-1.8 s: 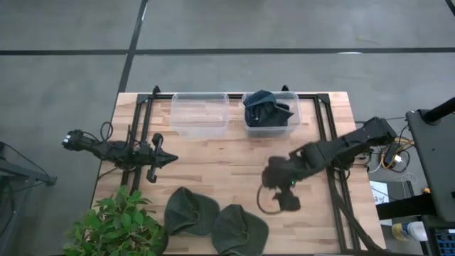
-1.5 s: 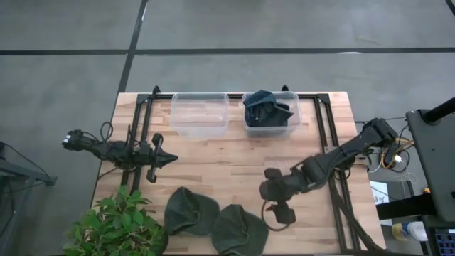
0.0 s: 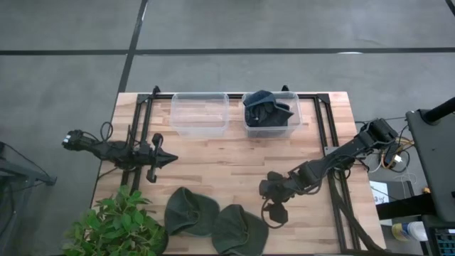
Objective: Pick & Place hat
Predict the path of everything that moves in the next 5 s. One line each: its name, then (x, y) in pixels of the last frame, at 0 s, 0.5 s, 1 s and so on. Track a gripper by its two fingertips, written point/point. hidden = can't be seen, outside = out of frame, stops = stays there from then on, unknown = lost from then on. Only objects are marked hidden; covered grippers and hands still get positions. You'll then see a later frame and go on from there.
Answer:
dark green cap: (239, 230) (239, 230) (239, 230) (239, 230) (239, 231) (239, 222) (237, 206) (226, 184) (206, 155) (192, 119) (190, 113)
right gripper: (262, 200)/(267, 209) (259, 205)/(264, 214) (256, 213)/(261, 222) (255, 219)/(257, 223) (256, 222)/(257, 224) (258, 211)/(259, 213) (260, 196)/(261, 198) (251, 175)/(252, 178) (230, 145)/(230, 147) (215, 113)/(215, 115) (211, 108)/(211, 110)

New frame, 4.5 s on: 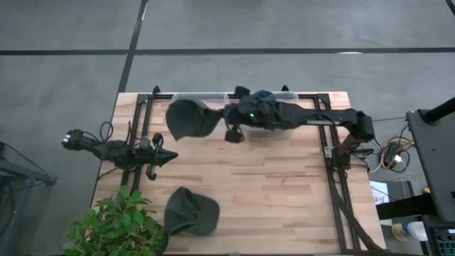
dark green cap: (192, 119) (190, 113) (187, 107) (185, 102) (188, 105) (191, 108) (193, 111) (196, 117) (198, 120) stops
left gripper: (178, 154)/(178, 155) (177, 152)/(177, 153) (176, 150)/(176, 151) (175, 148)/(175, 149) (173, 142)/(174, 144) (172, 136)/(173, 139) (170, 130)/(171, 134) stops
right gripper: (215, 113)/(215, 115) (211, 108)/(211, 110) (207, 104)/(207, 106) (203, 99)/(203, 101) (204, 103)/(204, 105) (204, 107)/(204, 109) (204, 112)/(204, 114) (204, 115)/(204, 118) (203, 114)/(203, 121) (202, 115)/(202, 124) (201, 130)/(202, 139)

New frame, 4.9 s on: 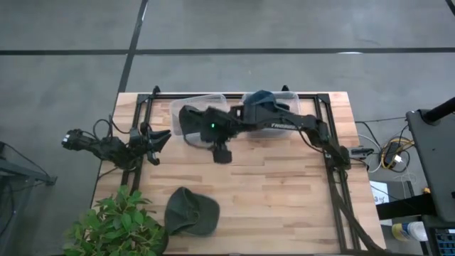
dark green cap: (191, 213) (191, 213) (191, 213) (191, 213) (191, 213) (191, 213) (191, 213) (191, 213) (191, 213) (192, 215) (192, 194)
right gripper: (201, 126)/(202, 135) (200, 147)/(202, 156) (199, 169)/(201, 178) (197, 187)/(200, 196) (195, 193)/(198, 202) (193, 199)/(197, 208) (194, 201)/(198, 209) (195, 202)/(198, 208) (196, 204)/(197, 207) (197, 203)/(198, 205) (199, 185)/(199, 187)

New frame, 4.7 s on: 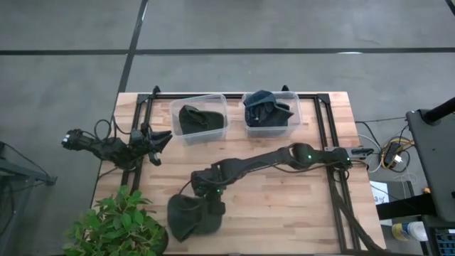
dark green cap: (193, 216) (192, 180) (191, 144) (192, 117) (195, 108) (197, 116) (198, 123) stops
right gripper: (198, 202)/(198, 204) (199, 173)/(200, 175) (201, 144)/(201, 146) (201, 119)/(201, 121) (203, 111)/(203, 113) (205, 116)/(205, 119) (206, 120)/(206, 124) (203, 118)/(204, 126) (202, 116)/(202, 125) (197, 120)/(197, 128) (212, 138)/(212, 141)

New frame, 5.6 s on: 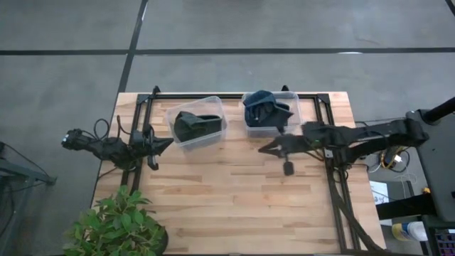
right gripper: (258, 150)/(258, 151) (280, 146)/(280, 146) (284, 153)/(284, 154) (284, 157)/(284, 158) stops

